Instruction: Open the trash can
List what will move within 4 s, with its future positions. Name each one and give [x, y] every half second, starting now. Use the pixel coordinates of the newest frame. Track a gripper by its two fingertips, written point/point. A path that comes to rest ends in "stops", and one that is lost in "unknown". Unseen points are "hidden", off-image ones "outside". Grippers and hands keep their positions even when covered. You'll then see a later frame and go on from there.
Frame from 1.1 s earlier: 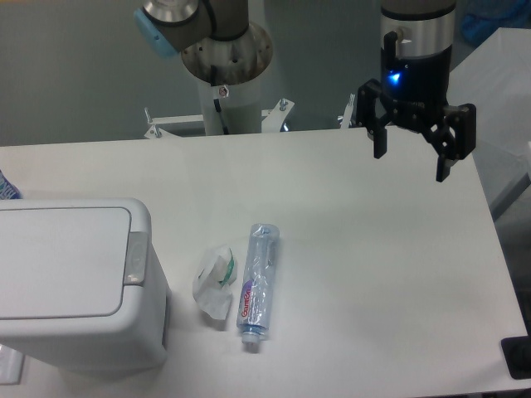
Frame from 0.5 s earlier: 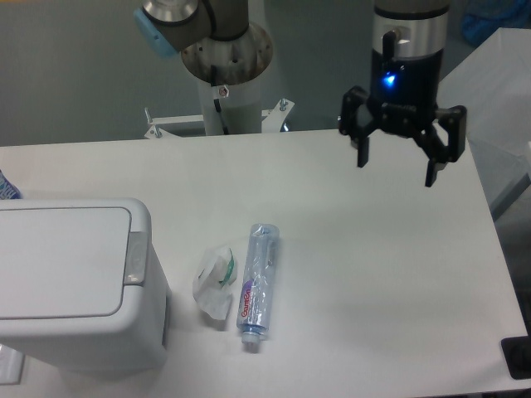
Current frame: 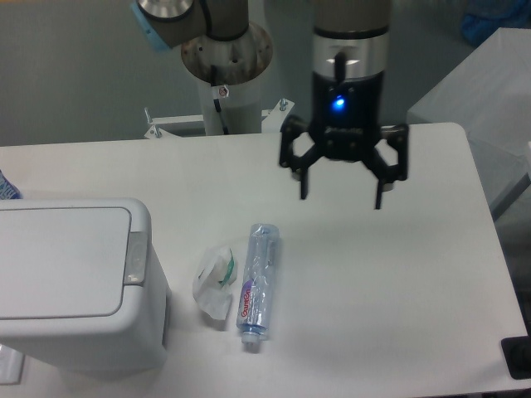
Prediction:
gripper: [383, 202]/[314, 193] [286, 232]/[219, 234] [244, 257]/[177, 264] [226, 262]/[159, 270] [211, 263]/[145, 269] [212, 264]/[146, 270] [212, 266]/[147, 273] [244, 263]/[173, 271] [349, 240]/[281, 242]

